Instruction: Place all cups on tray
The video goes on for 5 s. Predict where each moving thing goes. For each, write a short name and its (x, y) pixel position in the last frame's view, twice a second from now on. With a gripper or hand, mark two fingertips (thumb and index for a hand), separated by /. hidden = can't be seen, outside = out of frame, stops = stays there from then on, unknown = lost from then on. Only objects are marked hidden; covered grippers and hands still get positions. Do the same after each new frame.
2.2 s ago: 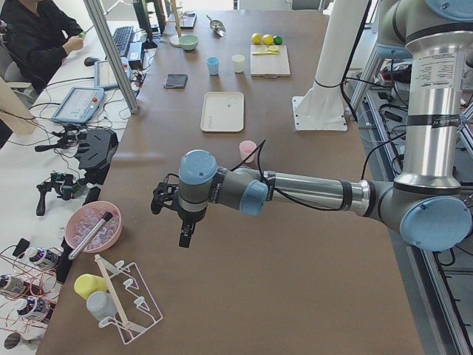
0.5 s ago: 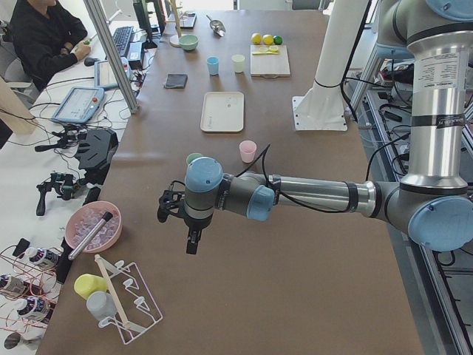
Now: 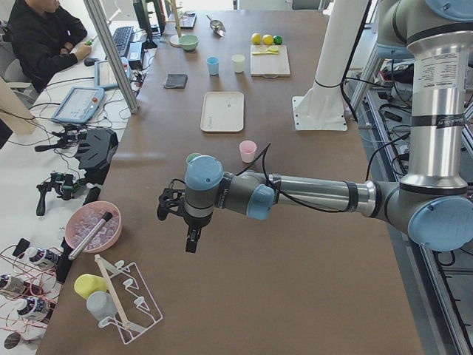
pale yellow cup: (238, 64) (238, 64) (238, 64) (238, 64) (238, 64) (238, 64) (238, 64) (237, 65) (235, 67) (234, 69) (232, 72)
human hand on the left: (86, 44)/(92, 47) (88, 45)/(94, 47) (90, 45)/(96, 47) (92, 45)/(97, 47) (86, 42)/(91, 44) (80, 40)/(85, 42) stops
robot's left gripper: (191, 248)/(197, 222) (187, 242)/(194, 217) (184, 235)/(191, 210) (183, 233)/(189, 208) (182, 230)/(188, 205) (180, 228)/(187, 203) (178, 226)/(185, 201) (178, 222)/(184, 200) (183, 208)/(186, 195) (194, 187)/(197, 166) (212, 165)/(212, 147)
robot's right gripper: (235, 5)/outside (233, 6)/(233, 1) (229, 22)/(229, 17) (233, 47)/(234, 41) (240, 55)/(241, 49) (240, 57)/(241, 50) (239, 59)/(239, 53) (237, 61)/(237, 59) (236, 60)/(236, 60) (235, 56)/(235, 56) (233, 65)/(233, 65)

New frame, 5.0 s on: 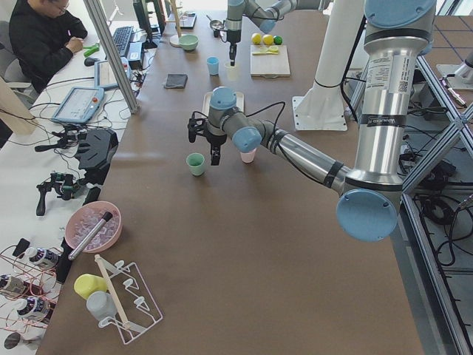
pink cup: (248, 151) (248, 151) (248, 151) (248, 151) (247, 151) (247, 151) (247, 151) (244, 135) (242, 119) (237, 109) (233, 108)
pale yellow cup: (232, 72) (232, 80) (232, 88) (232, 94) (232, 94) (232, 94) (232, 95) (232, 95) (232, 95) hidden hidden
human hand on the left: (78, 38)/(83, 41) (78, 38)/(82, 41) (77, 38)/(82, 41) (77, 38)/(81, 41) (79, 37)/(84, 39) (81, 35)/(86, 37) (84, 33)/(88, 36) (88, 38)/(93, 40) (91, 42)/(98, 44) stops
robot's left gripper: (213, 165)/(213, 146) (226, 156)/(225, 138) (230, 154)/(229, 137) (235, 154)/(234, 137) (244, 154)/(244, 138) (248, 159)/(247, 145) (247, 162)/(246, 151) (247, 154)/(247, 153) (243, 131)/(243, 131) (238, 112)/(238, 111) (231, 115)/(231, 115)
robot's right gripper: (232, 66)/(232, 66) (231, 78)/(231, 77) (230, 86)/(230, 86) (231, 89)/(232, 87) (224, 79)/(226, 73) (221, 64)/(225, 57) (220, 52)/(224, 46) (217, 42)/(221, 36) (218, 38)/(221, 31) (216, 43)/(218, 35) (214, 49)/(216, 41)

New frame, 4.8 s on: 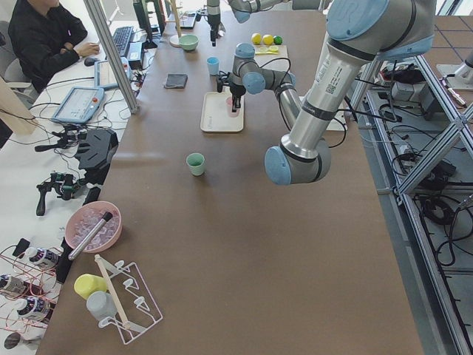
pink cup: (234, 106) (232, 110) (230, 113) (230, 114) (230, 115) (230, 115) (230, 115) hidden hidden hidden (230, 115)
blue cup: (213, 66) (213, 66) (213, 66) (213, 66) (213, 66) (213, 66) (213, 66) (211, 70) (210, 74) (209, 79) (213, 88)
robot's left gripper: (234, 112)/(234, 112) (230, 118)/(230, 118) (230, 118)/(230, 118) (230, 120)/(230, 112) (231, 119)/(230, 106) (228, 118)/(227, 104) (222, 113)/(222, 99) (204, 123)/(207, 108) (192, 143)/(198, 128) (183, 156)/(190, 141) (179, 167)/(187, 152)
robot's right gripper: (214, 46)/(217, 38) (214, 50)/(216, 42) (215, 52)/(216, 44) (213, 54)/(215, 46) (211, 58)/(212, 49) (215, 66)/(216, 58) (215, 64)/(216, 63) (215, 61)/(215, 61) (213, 66)/(213, 66) (210, 78)/(210, 78) (214, 85)/(214, 85)

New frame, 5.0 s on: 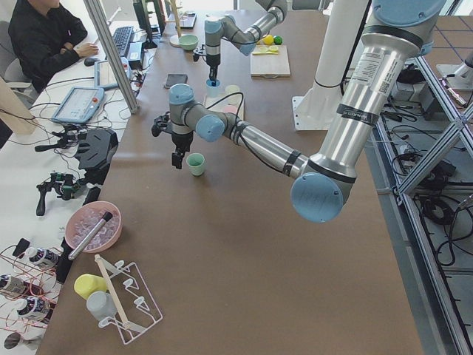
green cup: (196, 164) (196, 164) (196, 164) (196, 164) (196, 164) (196, 163) (196, 162) (193, 148) (200, 135) (207, 123) (212, 113)
robot's left gripper: (179, 168)/(187, 152) (179, 171)/(186, 156) (180, 171)/(187, 155) (184, 171)/(191, 156) (186, 175)/(193, 160) (188, 175)/(194, 162) (192, 166)/(192, 166) (186, 149)/(186, 149) (193, 124)/(193, 124) (207, 118)/(207, 117) (212, 117)/(212, 116)
robot's right gripper: (214, 85)/(214, 85) (213, 89)/(213, 88) (212, 90)/(212, 90) (207, 88)/(210, 83) (202, 79)/(207, 72) (201, 63)/(206, 57) (199, 51)/(204, 45) (203, 39)/(207, 33) (207, 32)/(209, 26) stops

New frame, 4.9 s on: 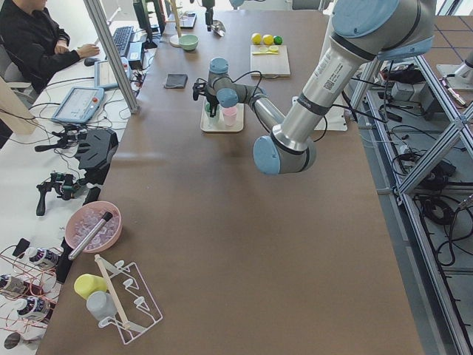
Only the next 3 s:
robot's left gripper: (212, 117)/(212, 117) (210, 119)/(210, 113) (195, 119)/(198, 105) (165, 143)/(173, 126) (154, 188)/(165, 167) (181, 237)/(187, 212) (186, 251)/(189, 224)
robot's right gripper: (210, 31)/(211, 25) (210, 30)/(212, 24) (216, 26)/(217, 20) (224, 18)/(224, 11) (233, 9)/(233, 3) (242, 3)/outside (243, 1)/outside

